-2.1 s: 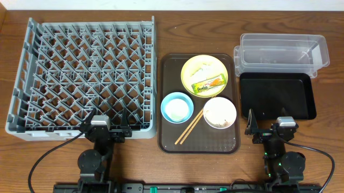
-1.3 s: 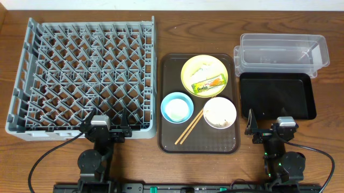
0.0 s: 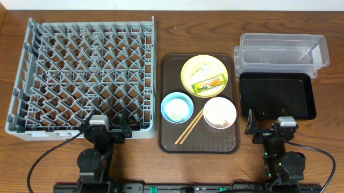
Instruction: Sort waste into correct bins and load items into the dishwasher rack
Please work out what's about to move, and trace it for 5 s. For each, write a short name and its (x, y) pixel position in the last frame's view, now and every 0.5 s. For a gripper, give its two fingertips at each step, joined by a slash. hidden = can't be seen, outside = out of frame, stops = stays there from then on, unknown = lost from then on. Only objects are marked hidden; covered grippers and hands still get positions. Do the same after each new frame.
crumpled white napkin: (203, 72) (203, 72) (203, 72) hidden hidden (210, 60) (232, 62) (255, 64) hidden (255, 64) (255, 64)
robot's left gripper: (98, 106)/(127, 108) (96, 102)/(126, 103) (98, 97)/(128, 96) stops
robot's right gripper: (252, 110)/(280, 110) (249, 97)/(278, 94) (231, 74)/(256, 72) (204, 63)/(220, 62) (192, 74)/(204, 74) (197, 75)/(197, 75) (242, 47)/(244, 47) (250, 51)/(269, 58) (207, 68)/(226, 71) (199, 79)/(216, 86) (206, 82)/(206, 83)

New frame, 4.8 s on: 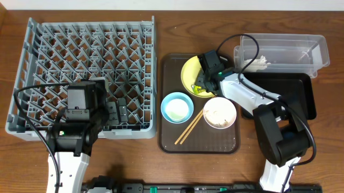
green and orange snack wrapper: (209, 85) (219, 80) (270, 58) hidden hidden (290, 56) stops
pale pink bowl: (220, 113) (220, 113) (220, 113) (220, 113) (220, 113) (220, 113) (220, 113) (221, 113) (222, 113) (223, 113) (226, 109)
robot's right gripper: (201, 79)/(212, 84) (211, 75)/(211, 75) (274, 43)/(274, 43) (276, 36)/(287, 44) (231, 76)/(245, 78) (204, 112)/(216, 108) (204, 122)/(211, 120) (207, 122)/(209, 122) (209, 122)/(211, 122) (209, 122)/(209, 122) (209, 114)/(209, 114)

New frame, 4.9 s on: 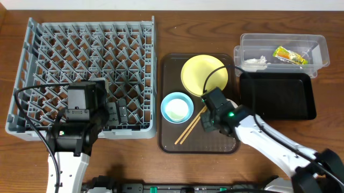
pale pink bowl: (223, 113) (239, 93) (257, 91) (267, 90) (278, 90) (291, 90) (275, 86) (267, 85) (271, 82) (262, 78) (237, 68)
rice food scraps: hidden hidden (265, 99) (267, 99) (272, 100) (280, 100) stops
robot's right gripper: (209, 119)/(209, 119) (230, 89)/(230, 89) (257, 83)/(257, 83) (266, 82)/(266, 82) (286, 83)/(286, 83) (301, 86)/(301, 86) (279, 81)/(279, 81) (274, 78)/(274, 78) (279, 76)/(279, 76) (276, 75)/(276, 75) (244, 66)/(244, 66)

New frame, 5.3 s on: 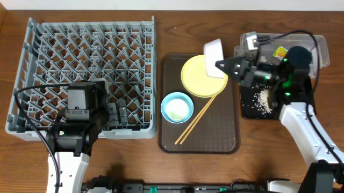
pale pink bowl: (214, 58) (209, 65) (206, 60) (202, 70) (201, 73) stops
white cup: (177, 109) (177, 109) (177, 109) (177, 109) (177, 109) (177, 109) (178, 107) (184, 98) (181, 86) (180, 83) (180, 83)
robot's left gripper: (99, 99)/(128, 99) (99, 99)/(128, 99) (99, 99)/(128, 99) (99, 99)/(128, 99) (99, 99)/(128, 99) (99, 99)/(128, 99) (99, 99)/(128, 99) (100, 99)/(128, 99) (134, 83)/(155, 85) (167, 75)/(172, 78) (187, 81)/(189, 85)
robot's right gripper: (217, 63)/(217, 63) (203, 68)/(203, 68) (195, 70)/(195, 70) (194, 81)/(195, 81) (184, 88)/(192, 82) (184, 97)/(193, 92) (187, 108)/(192, 106) (189, 99)/(189, 99) (190, 78)/(190, 78) (185, 76)/(185, 76) (185, 75)/(185, 75)

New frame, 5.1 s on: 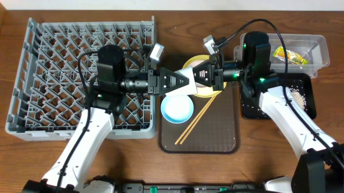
white cup: (181, 83) (177, 78) (174, 74) (144, 74) (108, 94) (100, 106) (100, 107) (106, 108) (107, 107) stops
robot's left gripper: (188, 82)/(190, 85) (189, 82)/(192, 83) (186, 77)/(191, 81) (142, 66)/(152, 66) (94, 94)/(112, 88) (94, 99)/(111, 92) (95, 98)/(111, 92) (102, 101)/(117, 94) (102, 101)/(118, 94) (97, 100)/(118, 92) (99, 92)/(123, 84)
robot's right gripper: (185, 75)/(185, 75) (185, 75)/(185, 75) (186, 74)/(186, 71) (210, 75)/(212, 74) (228, 89)/(232, 88) (230, 90)/(234, 89) (230, 90)/(234, 89) (230, 92)/(234, 91) (231, 93)/(235, 92) (229, 94)/(234, 93) (232, 95)/(238, 93)

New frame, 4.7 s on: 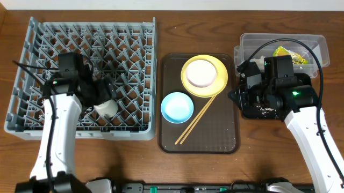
pale pink bowl: (201, 73) (201, 73) (201, 73) hidden hidden (201, 73) (199, 74) (187, 62) (157, 45) (135, 41) (132, 42)
robot's left gripper: (93, 92)/(115, 83) (121, 80)/(146, 79) (165, 60)/(190, 67) (210, 65)/(228, 81) (213, 76)/(224, 88) (214, 76)/(219, 83) (214, 80)/(216, 82) (213, 75)/(214, 76) (170, 39)/(171, 39) (132, 32)/(132, 32) (130, 30)/(130, 30)
robot's right gripper: (229, 95)/(234, 94) (235, 96)/(243, 94) (263, 99)/(276, 100) (270, 101)/(285, 103) stops

